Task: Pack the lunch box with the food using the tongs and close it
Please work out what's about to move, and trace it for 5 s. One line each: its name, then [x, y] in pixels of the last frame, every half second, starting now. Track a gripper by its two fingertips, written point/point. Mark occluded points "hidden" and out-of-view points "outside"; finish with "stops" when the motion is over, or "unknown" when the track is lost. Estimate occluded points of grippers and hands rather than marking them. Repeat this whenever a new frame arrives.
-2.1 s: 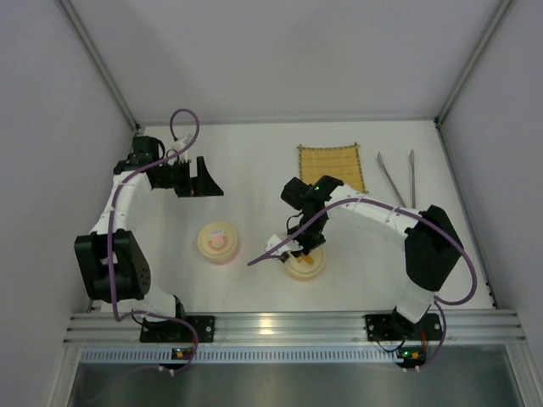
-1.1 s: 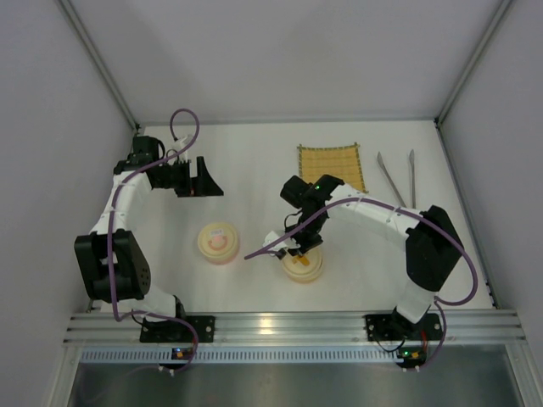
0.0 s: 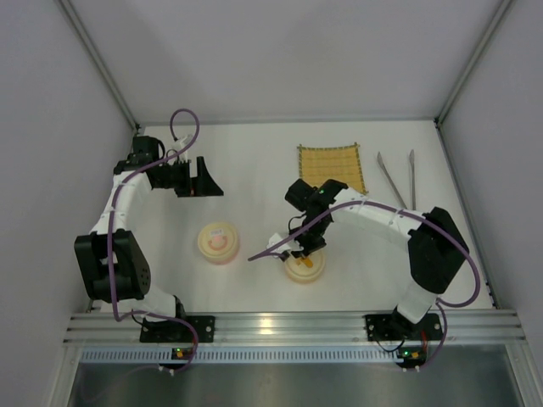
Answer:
cream lid with orange tab: [305, 260] [300, 261] [295, 260] [289, 254] [285, 250] [287, 249] [291, 246] [295, 246] [298, 248] [296, 246] [293, 246]
yellow round container: [304, 265] [300, 265] [295, 263] [289, 258] [285, 255] [287, 254] [291, 255] stops
robot's left gripper: [207, 194]/[223, 192] [206, 194]/[222, 193] [201, 198]/[218, 197] [196, 204]/[214, 206] [195, 218]/[213, 224] [196, 219]/[213, 224] [196, 219]/[213, 224] stops
robot's right gripper: [303, 257]/[303, 257] [300, 258]/[299, 257] [294, 253]/[294, 252] [287, 247]/[287, 247] [282, 242]/[283, 242] [286, 240]/[286, 240] [290, 241]/[290, 241] [297, 248]/[297, 247] [297, 247]/[296, 247] [291, 244]/[290, 243] [289, 245]/[289, 245]

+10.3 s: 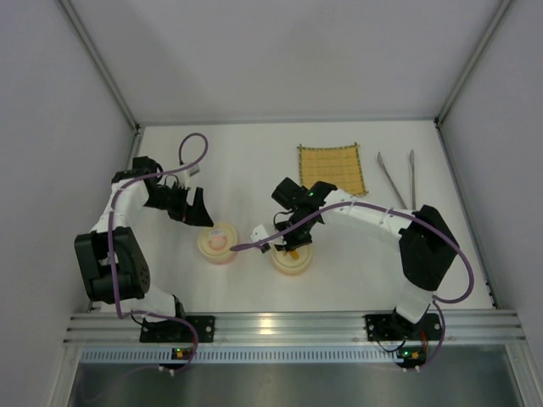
cream lid with orange tab: [292, 251] [287, 254] [279, 257] [276, 257] [276, 254] [279, 251] stops
yellow round container: [291, 256] [286, 258] [279, 261] [276, 261] [276, 258] [279, 256] stops
robot's left gripper: [198, 218]/[213, 224] [195, 218]/[211, 223] [187, 226]/[202, 229] [187, 228]/[202, 232] [187, 229]/[202, 232] [187, 229]/[203, 233] [188, 229]/[203, 232] [188, 229]/[203, 232] [188, 228]/[203, 232] [185, 229]/[201, 231] [195, 232]/[206, 234]
robot's right gripper: [291, 250]/[290, 249] [286, 251]/[286, 250] [277, 252]/[277, 252] [273, 252]/[274, 252] [272, 252]/[274, 248] [275, 251]/[281, 242] [276, 248]/[284, 236] [281, 233]/[282, 231] [282, 246]/[282, 246] [283, 248]/[283, 247] [284, 250]/[287, 243]

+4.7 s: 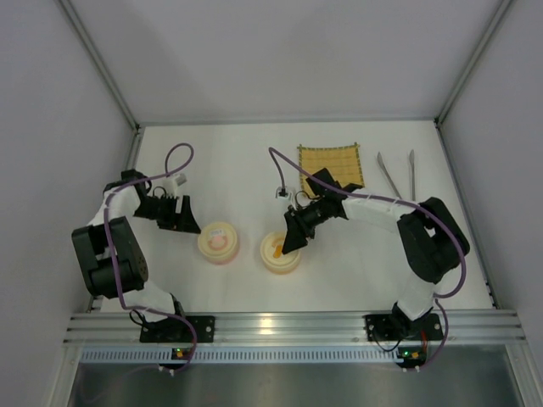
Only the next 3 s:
cream lid with orange tab: [280, 250] [280, 250] [286, 247] [289, 246] stops
yellow round container: [280, 255] [280, 255] [286, 252] [289, 251] stops
pink container with cream lid: [218, 242] [225, 242] [239, 249] [248, 252] stops
robot's left gripper: [187, 229]/[201, 231] [206, 235]/[213, 237] [223, 241]/[228, 244] [232, 243]/[236, 245] [228, 236]/[243, 243] [208, 201]/[227, 211] [172, 210]/[198, 214]
robot's right gripper: [283, 251]/[285, 246] [284, 250]/[287, 243] [293, 241]/[298, 235] [297, 237]/[302, 231] [300, 236]/[305, 229] [326, 207]/[342, 193] [364, 208]/[391, 197]

